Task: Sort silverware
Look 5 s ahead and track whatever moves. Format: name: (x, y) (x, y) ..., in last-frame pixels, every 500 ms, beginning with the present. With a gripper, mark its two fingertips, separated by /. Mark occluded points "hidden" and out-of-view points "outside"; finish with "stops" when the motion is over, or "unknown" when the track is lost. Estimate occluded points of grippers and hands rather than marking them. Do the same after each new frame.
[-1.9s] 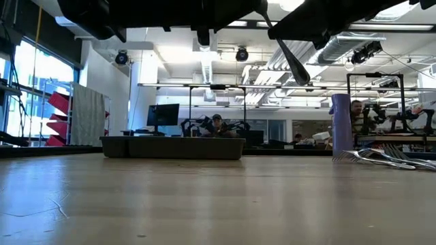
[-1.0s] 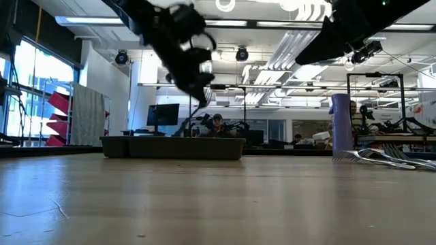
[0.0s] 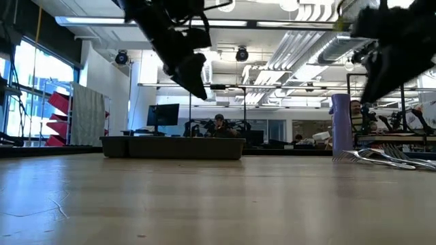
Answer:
silver fork: (373, 160) (373, 160) (373, 160) (339, 126) (306, 91) (279, 65) (279, 65) (279, 66) (279, 68) (272, 74) (222, 80)
robot's left gripper: (201, 97)/(206, 99) (202, 109)/(207, 108) (201, 109)/(205, 108) (204, 108)/(209, 106) (240, 55)/(241, 45) (274, 57)/(279, 44) (274, 67)/(280, 56) (281, 64)/(284, 57) (284, 62)/(284, 62) (281, 71)/(281, 71) (227, 76)/(227, 76)
robot's right gripper: (370, 103)/(362, 105) (357, 135)/(363, 134) (361, 164)/(366, 160) (303, 140)/(303, 140) (278, 62)/(278, 62) (273, 66)/(273, 66) (273, 66)/(273, 66) (273, 66)/(273, 66) (274, 70)/(274, 71) (280, 92)/(280, 99) (289, 104)/(291, 109)

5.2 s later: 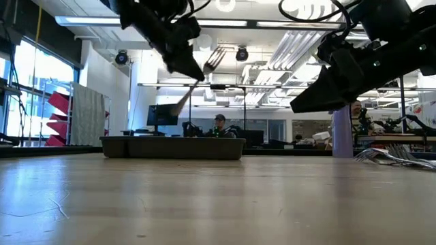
silver fork: (198, 82) (193, 107) (191, 119) (191, 127) hidden hidden hidden hidden hidden hidden hidden
robot's left gripper: (205, 79)/(205, 79) (201, 100)/(201, 100) (193, 123)/(193, 123) (188, 131)/(188, 131) (198, 143)/(197, 142) (208, 127)/(208, 123) (230, 143)/(230, 139) (230, 148)/(230, 146) stops
robot's right gripper: (290, 105)/(291, 110) (288, 106)/(291, 111) (290, 112)/(293, 115) (291, 113)/(294, 116) (291, 113)/(294, 116) (333, 122)/(327, 122) (384, 142)/(396, 142) (393, 156)/(403, 154) (405, 142)/(415, 141) (410, 163)/(424, 159) (407, 165)/(407, 165)

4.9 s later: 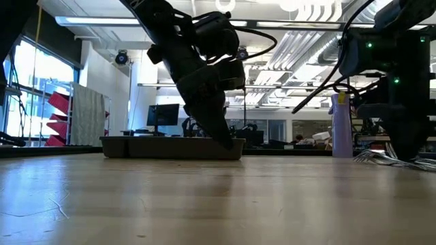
silver fork: (401, 161) (400, 162) (399, 163) (399, 163) (399, 163) (406, 161) (411, 147) (360, 136) (357, 147) (353, 158) (352, 158)
silver fork: (417, 161) (422, 160) (426, 160) (426, 160) (426, 160) (431, 160) (433, 157) stops
silver fork: (422, 163) (424, 163) (426, 164) (426, 164) (426, 164) (432, 164) (434, 159) stops
silver fork: (391, 160) (384, 160) (379, 161) stops
robot's left gripper: (230, 148)/(230, 147) (229, 149)/(229, 148) (223, 153)/(223, 152) (223, 153)/(222, 152) (223, 153)/(222, 152) (223, 153)/(222, 152) (229, 150)/(229, 149) (278, 110)/(275, 106) (292, 123)/(291, 122) (294, 150)/(297, 151) (295, 151)/(296, 151)
robot's right gripper: (409, 165)/(412, 165) (371, 145)/(377, 144) (404, 166)/(415, 163) outside/(424, 149) outside/(434, 165) outside (432, 137)/(431, 137) (357, 139)/(357, 139) (356, 163)/(356, 163) (338, 160)/(338, 160) (336, 159)/(336, 159)

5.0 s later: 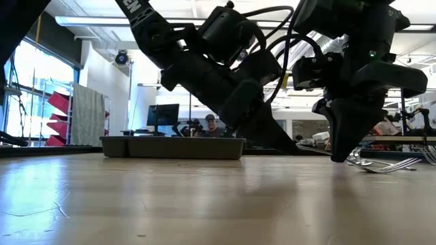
silver fork: (352, 158) (344, 158) (271, 130) (208, 121) (184, 135) hidden hidden hidden hidden hidden hidden
robot's left gripper: (295, 151)/(296, 151) (291, 153)/(292, 154) (242, 118)/(243, 119) (184, 100)/(183, 101) (171, 128)/(171, 129) (175, 128)/(175, 131) (188, 101)/(191, 102) (208, 95)/(214, 84) (199, 97)/(205, 90) (199, 116)/(204, 113) (199, 117)/(203, 114)
robot's right gripper: (336, 159)/(336, 159) (350, 161)/(345, 160) (344, 83)/(347, 83) (345, 101)/(348, 101) (341, 97)/(343, 98) (339, 96)/(341, 97) (374, 125)/(370, 123) (395, 158)/(399, 154) (426, 156)/outside outside outside

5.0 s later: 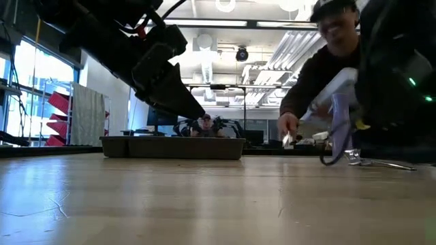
silver fork: hidden hidden hidden (289, 166) (278, 168) (265, 167) (255, 153) (253, 142) (251, 145) (240, 147) (199, 95)
silver fork: hidden hidden hidden (300, 167) (292, 170) (287, 171) stops
silver fork: (380, 162) (368, 161) (355, 160) (344, 158) stops
silver knife: (287, 141) (290, 147) (293, 153) (295, 157) hidden hidden (295, 157) stops
robot's left gripper: (199, 117)/(203, 114) (199, 116)/(204, 113) (199, 116)/(203, 112) (200, 115)/(204, 111) (200, 115)/(204, 111) (202, 122)/(208, 116) (228, 133)/(231, 130) (240, 154)/(242, 157) (239, 158)/(239, 158) (225, 152)/(225, 152) (197, 97)/(197, 97)
robot's right gripper: outside (370, 125)/(370, 125) (375, 164)/(370, 161) (318, 142)/(309, 149) (292, 152)/(280, 151) (269, 183)/(268, 183) (246, 153)/(246, 153) (245, 141)/(245, 141) (253, 148)/(252, 148) (282, 130)/(281, 126) (297, 99)/(299, 96)

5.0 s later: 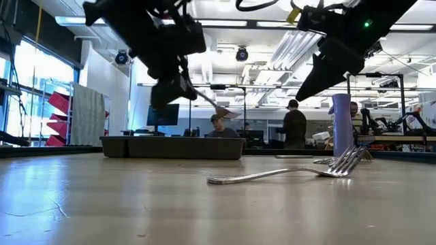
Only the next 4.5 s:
silver fork: (199, 95) (184, 117) (178, 129) hidden hidden hidden hidden hidden hidden hidden
silver fork: (287, 171) (287, 171) (287, 171) (287, 171) (287, 171) (285, 170) (281, 169) (278, 168) (278, 138) (280, 132)
robot's left gripper: (197, 97)/(197, 97) (189, 125)/(189, 125) (179, 129)/(177, 133) (182, 105)/(181, 110) (175, 112)/(175, 113) (181, 93)/(183, 94) (197, 135)/(198, 136) (202, 124)/(204, 126) (218, 118)/(219, 115) (248, 114)/(247, 114)
robot's right gripper: (297, 99)/(299, 96) (298, 100)/(300, 98) (299, 101)/(300, 99) (318, 127)/(308, 131) (324, 130)/(303, 134) (306, 191)/(295, 191) (288, 161)/(287, 161) (279, 178)/(266, 172) (263, 153)/(262, 153) (262, 133)/(262, 133)

